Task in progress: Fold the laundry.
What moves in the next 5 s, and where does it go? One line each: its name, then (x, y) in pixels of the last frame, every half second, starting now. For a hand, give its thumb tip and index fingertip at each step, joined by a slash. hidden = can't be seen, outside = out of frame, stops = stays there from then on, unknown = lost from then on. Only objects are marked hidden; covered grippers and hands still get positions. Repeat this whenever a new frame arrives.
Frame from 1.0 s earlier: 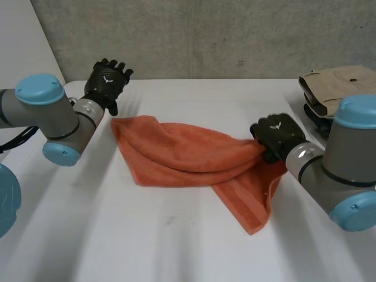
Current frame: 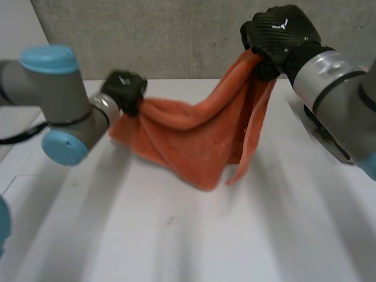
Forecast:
orange towel: (200, 129) (198, 146) (197, 163) (196, 165) (195, 163) (199, 88) (201, 100) (199, 141) (196, 142) (192, 141) (192, 151)
left black-gloved robot hand: (134, 113)/(143, 98) (141, 126)/(156, 102) (147, 139)/(168, 107) (153, 145)/(173, 118) (159, 149)/(176, 131) (127, 70)/(136, 56) (108, 100)/(116, 84) (101, 152)/(112, 132) (92, 144)/(106, 121) (92, 137)/(105, 116) (88, 154)/(101, 136)
right black-gloved robot hand: (260, 74)/(247, 48) (271, 131)/(257, 95) (283, 188)/(268, 142) (282, 190)/(269, 152) (278, 179)/(268, 154) (279, 94)/(273, 74) (274, 130)/(266, 106) (288, 179)/(282, 158) (286, 179)/(281, 159) (273, 182)/(270, 155) (302, 171)/(290, 157)

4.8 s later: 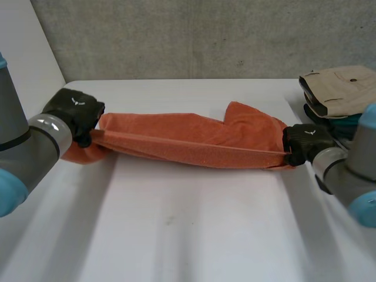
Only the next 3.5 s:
orange towel: (186, 140) (203, 166) (179, 1) (183, 78) (186, 139) (186, 139) (187, 153) (192, 176)
left black-gloved robot hand: (85, 145)/(96, 126) (92, 168)/(108, 150) outside outside (64, 163)/(76, 134) (72, 172)/(81, 154) (61, 173)/(73, 159) (45, 187)/(65, 169)
right black-gloved robot hand: (290, 162)/(287, 150) (320, 184)/(295, 168) outside outside (292, 177)/(281, 162) (293, 177)/(282, 163) (310, 189)/(292, 174) (328, 210)/(298, 193)

